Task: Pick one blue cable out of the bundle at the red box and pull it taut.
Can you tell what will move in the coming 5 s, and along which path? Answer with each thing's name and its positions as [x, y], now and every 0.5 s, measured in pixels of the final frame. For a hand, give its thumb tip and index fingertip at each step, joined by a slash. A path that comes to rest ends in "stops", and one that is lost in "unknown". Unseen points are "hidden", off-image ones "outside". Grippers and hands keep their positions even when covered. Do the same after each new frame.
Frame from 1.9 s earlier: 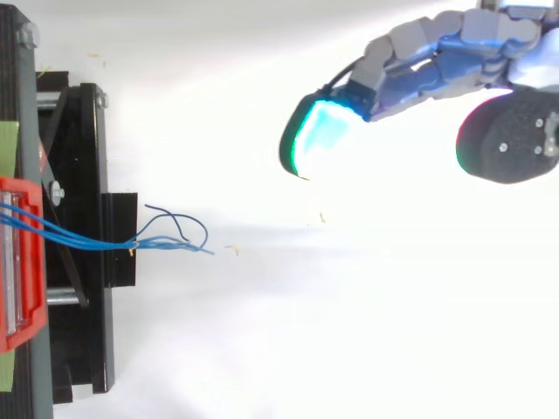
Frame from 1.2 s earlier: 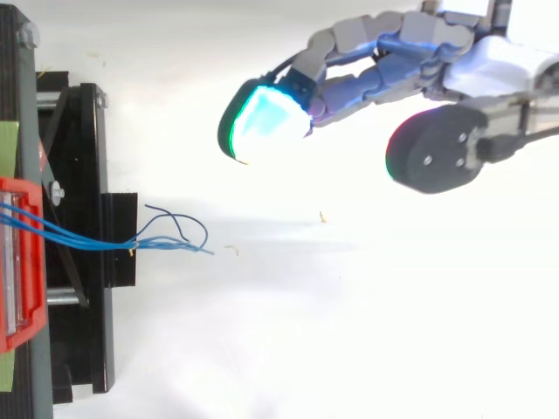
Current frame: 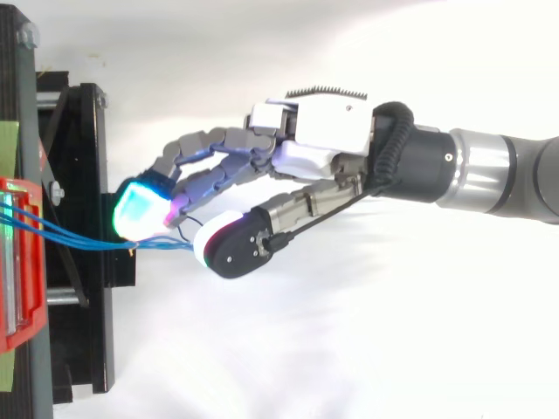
blue cable bundle: [107, 239] [108, 241] [109, 242] [110, 240] [111, 232] [103, 239] [107, 239] [110, 250] stops
robot hand: [200, 257]/[129, 234] [188, 290]/[118, 264] [176, 314]/[110, 288] [165, 306]/[119, 287] [164, 297]/[115, 274] [161, 276]/[115, 248] [159, 280]/[116, 255] [154, 279]/[128, 272] [155, 279]/[132, 272] [157, 279]/[136, 272] [157, 279]/[139, 270]

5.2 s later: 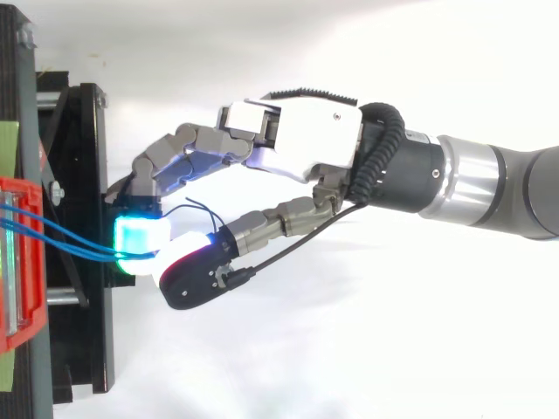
blue cable bundle: [114, 249] [118, 249] [125, 251] [130, 252] [134, 253] [137, 251] [137, 246] [136, 244] [133, 239] stops
robot hand: [157, 279]/[140, 270] [149, 283]/[137, 271] [142, 282]/[136, 272] [148, 283]/[141, 273] [154, 285]/[145, 273] [150, 279]/[145, 273] [147, 276]/[146, 272] [151, 280]/[147, 269] [165, 290]/[149, 264] [159, 287]/[150, 263] [153, 277]/[153, 263]

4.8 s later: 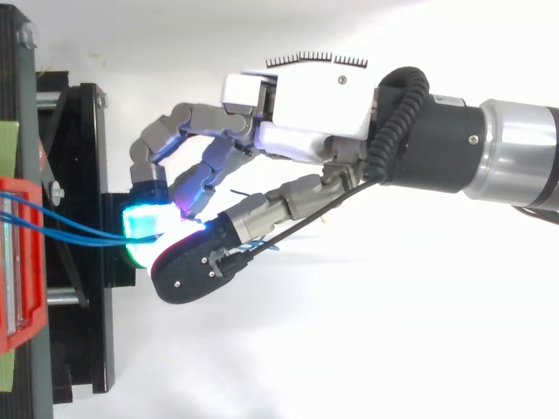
blue cable bundle: [136, 237] [136, 237] [138, 237] [140, 237] [141, 237] [139, 243] [136, 248] stops
robot hand: [151, 276]/[151, 264] [155, 278]/[155, 261] [150, 276]/[154, 262] [146, 273]/[153, 262] [141, 270]/[152, 263] [145, 277]/[148, 268] [159, 297]/[148, 270] [163, 305]/[148, 270] [159, 299]/[147, 271] [156, 296]/[146, 271] [154, 294]/[146, 271]

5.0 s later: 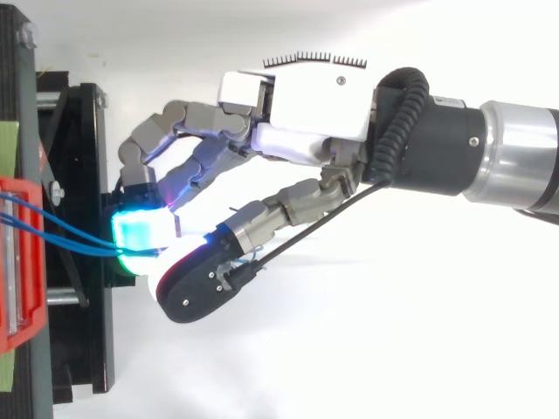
blue cable bundle: [134, 250] [135, 251] [135, 250] [145, 251] [148, 251] [145, 252] [145, 253] [142, 251] [139, 250] [138, 253] [137, 258]
robot hand: [154, 294]/[146, 271] [176, 314]/[148, 269] [168, 308]/[148, 268] [161, 302]/[146, 270] [160, 302]/[145, 271] [160, 303]/[145, 273] [152, 293]/[144, 274] [150, 289]/[144, 272] [148, 287]/[143, 271] [157, 301]/[145, 273] [153, 290]/[142, 275]

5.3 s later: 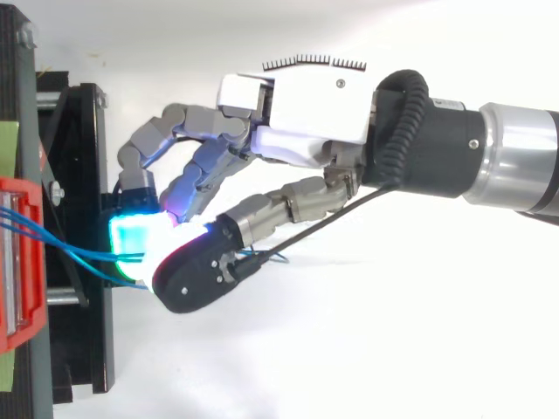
robot hand: [150, 283]/[141, 276] [141, 271]/[146, 275] [142, 272]/[146, 276] [149, 289]/[144, 277] [158, 306]/[142, 278] [167, 316]/[142, 278] [167, 319]/[142, 278] [155, 305]/[141, 278] [144, 291]/[142, 278] [145, 291]/[142, 278] [148, 295]/[142, 278]

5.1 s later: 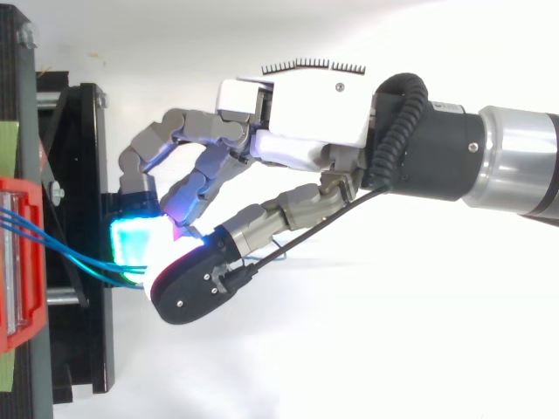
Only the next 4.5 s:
robot hand: [148, 296]/[142, 278] [145, 290]/[143, 279] [142, 285]/[143, 280] [150, 296]/[139, 279] [150, 299]/[137, 279] [142, 288]/[138, 280] [142, 287]/[137, 282] [164, 320]/[139, 282] [156, 311]/[138, 282] [148, 302]/[137, 282]

